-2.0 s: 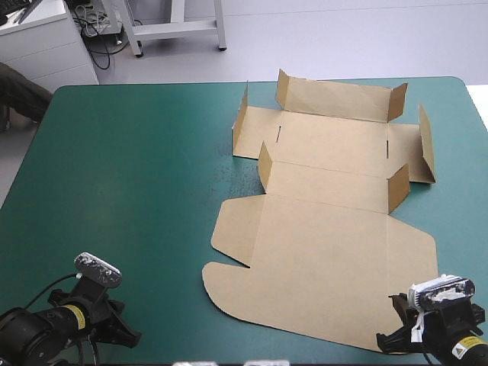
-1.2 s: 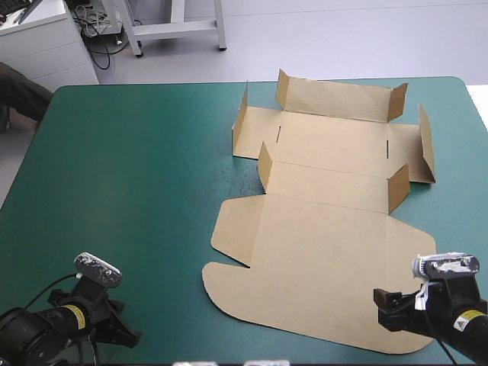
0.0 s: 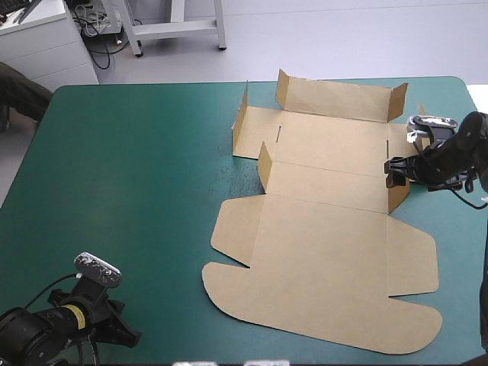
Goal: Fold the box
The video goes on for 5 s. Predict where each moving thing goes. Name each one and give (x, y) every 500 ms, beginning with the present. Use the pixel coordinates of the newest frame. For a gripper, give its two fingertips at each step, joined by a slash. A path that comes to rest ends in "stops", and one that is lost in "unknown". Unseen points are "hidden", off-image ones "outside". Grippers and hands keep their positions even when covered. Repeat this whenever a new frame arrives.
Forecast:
brown cardboard box: (329, 218) (329, 218) (330, 218) (311, 206) (292, 196) (269, 207) (257, 219) (257, 234) stops
left gripper: (120, 313)/(125, 319) (120, 313)/(125, 319) (120, 313)/(125, 319) (120, 313)/(125, 319) (120, 313)/(125, 319) (120, 313)/(125, 319) (120, 313)/(125, 319) (120, 313)/(125, 319) (109, 294)/(113, 300) (96, 271)/(99, 277) (83, 249)/(84, 255)
right gripper: (389, 185)/(431, 189) (383, 188)/(418, 191) (394, 187)/(401, 185) (353, 149)/(358, 146) (313, 114)/(316, 110) (277, 127)/(278, 120) (256, 142)/(256, 134) (254, 160)/(254, 153) (266, 157)/(273, 152) (281, 151)/(295, 147) (296, 144)/(316, 142)

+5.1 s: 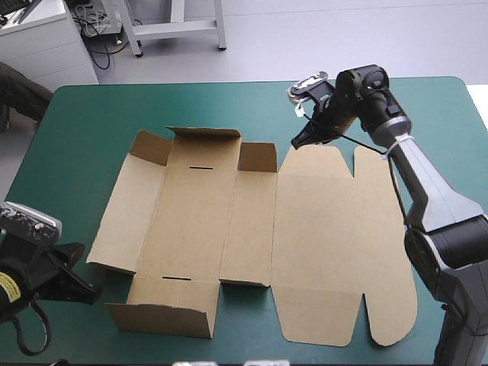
brown cardboard box: (258, 236) (258, 236) (258, 236) (258, 236) (258, 236) (258, 236) (258, 236) (259, 236) (262, 234) (268, 230) (280, 209)
left gripper: (81, 246)/(82, 252) (105, 179)/(106, 184) (123, 155)/(123, 161) (108, 147)/(107, 155) (93, 154)/(90, 163) (109, 181)/(99, 193) (125, 208)/(108, 222) (137, 224)/(117, 239) (140, 222)/(126, 233) (148, 208)/(138, 215) (173, 139)/(168, 143)
right gripper: (298, 143)/(319, 142) (351, 141)/(361, 142) (384, 170)/(390, 169) (401, 220)/(404, 214) (408, 264)/(410, 257) (410, 272)/(413, 265) (413, 279)/(415, 272) (414, 284)/(416, 277) stops

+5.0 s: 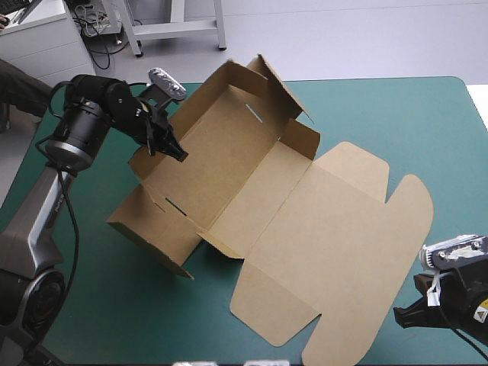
brown cardboard box: (281, 209) (269, 231) (270, 252) (257, 264) (252, 263) stops
left gripper: (172, 140)/(168, 143) (207, 140)/(206, 133) (224, 160)/(223, 151) (218, 176)/(217, 167) (221, 178)/(222, 170) (221, 173)/(223, 165) stops
right gripper: (415, 284)/(417, 277) (415, 284)/(417, 277) (415, 284)/(417, 277) (415, 283)/(417, 276) (414, 281)/(416, 274) (397, 258)/(398, 251) (383, 178)/(385, 170) (367, 157)/(370, 150) (350, 151)/(354, 146) (336, 150)/(341, 147) (335, 175)/(339, 171)

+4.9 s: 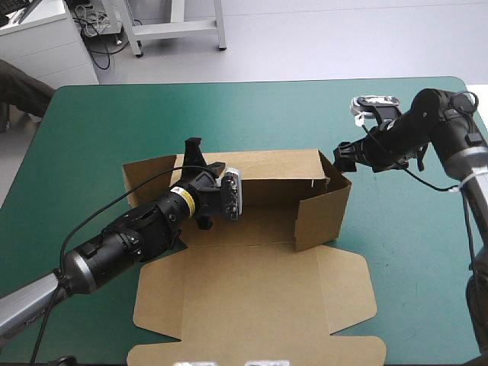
brown cardboard box: (251, 260) (250, 261) (249, 262) (250, 261) (249, 262) (252, 261) (266, 257) (274, 250) stops
left gripper: (221, 172)/(223, 165) (221, 172)/(223, 165) (221, 172)/(223, 165) (222, 174)/(223, 166) (223, 178)/(225, 171) (226, 181)/(227, 173) (233, 185)/(234, 174) (242, 197)/(243, 179) (208, 183)/(208, 169) (148, 155)/(150, 150) (81, 148)/(82, 141)
right gripper: (335, 169)/(339, 166) (334, 203)/(337, 198) (324, 206)/(324, 200) (307, 216)/(307, 210) (298, 212)/(301, 206) (308, 210)/(319, 211) (312, 199)/(325, 201) (325, 188)/(337, 189) (330, 184)/(341, 185) stops

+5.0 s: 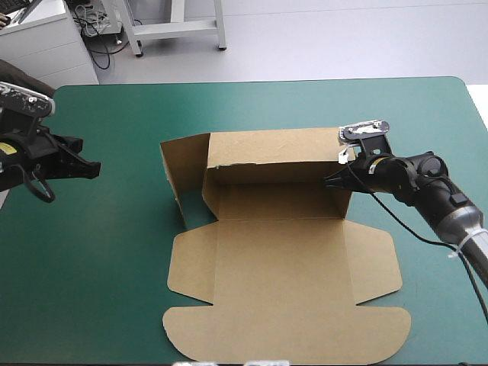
brown cardboard box: (278, 250) (270, 258) (273, 260) (281, 267) (285, 269) (285, 268) (285, 268) (285, 268) (288, 266) (304, 258) (323, 242)
left gripper: (81, 148)/(82, 141) (83, 187)/(84, 180) (80, 182)/(81, 175) (79, 179)/(79, 173) (79, 179)/(79, 173) (68, 189)/(69, 183) (55, 204)/(55, 199) (59, 212)/(59, 207) (58, 212)/(58, 207) (58, 212)/(58, 206) (72, 215)/(71, 209)
right gripper: (332, 185)/(342, 186) (334, 192)/(344, 194) (334, 191)/(344, 192) (329, 194)/(340, 193) (325, 179)/(336, 179) (323, 169)/(335, 169) (319, 184)/(333, 181) (319, 195)/(343, 188) (328, 189)/(342, 185) (346, 173)/(355, 171) (370, 152)/(379, 152)

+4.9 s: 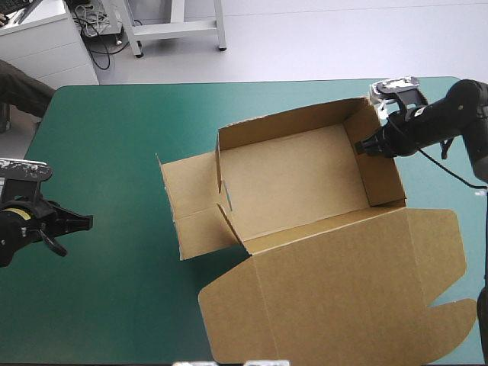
brown cardboard box: (323, 244) (321, 236) (315, 236) (309, 235) (304, 234) (293, 228) (281, 222) (270, 216) (268, 213) (267, 225) (266, 245)
left gripper: (59, 210)/(59, 204) (113, 229)/(112, 223) (164, 211)/(163, 206) (176, 197)/(175, 192) (188, 183)/(186, 178) (192, 173)/(192, 168) (195, 164)/(195, 158) (198, 155)/(198, 149) (195, 153)/(188, 149) (197, 163)/(188, 161) (201, 179)/(193, 178)
right gripper: (369, 153)/(378, 153) (373, 149)/(383, 149) (371, 147)/(380, 148) (356, 144)/(365, 145) (341, 141)/(350, 142) (334, 138)/(344, 139) (329, 135)/(339, 136) (324, 132)/(334, 133) (324, 130)/(334, 132) (324, 144)/(334, 145) (325, 166)/(333, 165)

